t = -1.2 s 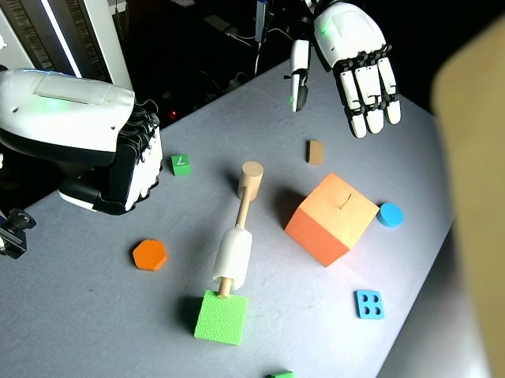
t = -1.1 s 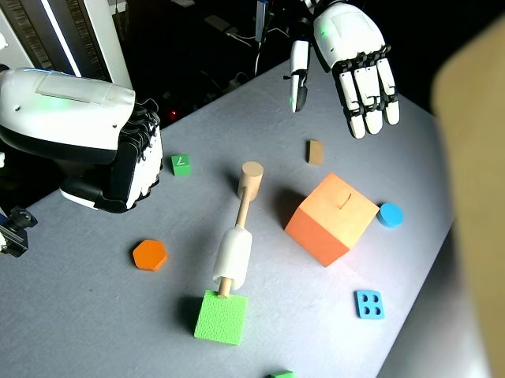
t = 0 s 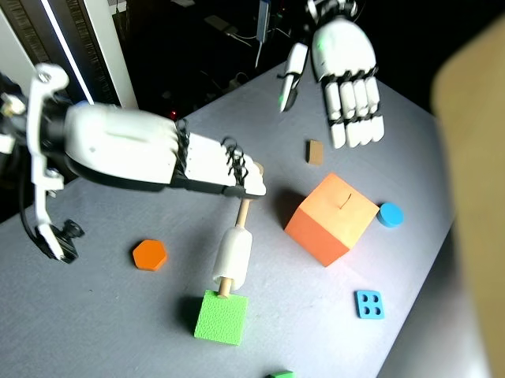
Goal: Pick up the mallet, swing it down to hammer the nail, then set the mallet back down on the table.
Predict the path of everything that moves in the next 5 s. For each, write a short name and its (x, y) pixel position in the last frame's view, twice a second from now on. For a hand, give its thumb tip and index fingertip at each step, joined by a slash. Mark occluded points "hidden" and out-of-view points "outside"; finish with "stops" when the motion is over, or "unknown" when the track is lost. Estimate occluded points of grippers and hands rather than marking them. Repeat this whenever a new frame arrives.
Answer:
wooden mallet with white grip: (238, 233) (238, 233) (238, 233) (238, 233) (238, 233) (238, 233) (238, 233) (231, 233) (213, 230) (211, 245) (263, 234)
left robot hand: (189, 164)/(257, 173) (232, 185)/(286, 186) (248, 199)/(292, 211) (254, 213)/(294, 228) (256, 221)/(292, 238) (257, 227)/(291, 244) (255, 230)/(279, 245) (242, 231)/(249, 243) (221, 227)/(224, 235) (225, 236)/(234, 247) (275, 227)/(284, 236)
right robot hand: (282, 109)/(339, 146) (273, 122)/(321, 160) (278, 132)/(326, 168) (277, 138)/(324, 174) (275, 141)/(324, 178) (275, 144)/(324, 182) stops

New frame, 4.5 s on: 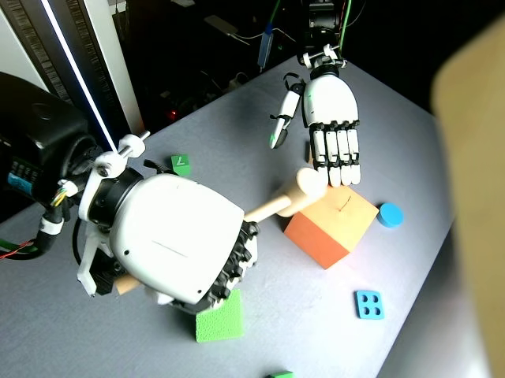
wooden mallet with white grip: (211, 245) (263, 234) (301, 227) (283, 231) (265, 235) (248, 227) (234, 213) (228, 199) (233, 193) (226, 208) (226, 208)
left robot hand: (225, 236)/(234, 247) (275, 227)/(284, 236) (312, 221)/(322, 228) (296, 224)/(305, 231) (279, 227)/(289, 234) (261, 220)/(271, 228) (244, 205)/(251, 214) (233, 194)/(248, 205) (237, 188)/(271, 204) (242, 186)/(281, 209) (207, 187)/(237, 205)
right robot hand: (272, 147)/(323, 185) (273, 147)/(323, 185) (273, 147)/(323, 185) (273, 147)/(323, 185) (273, 147)/(323, 185) (274, 144)/(325, 184) (276, 140)/(329, 182) (277, 133)/(332, 177) (275, 124)/(333, 169) (276, 124)/(333, 167) (284, 128)/(326, 152)

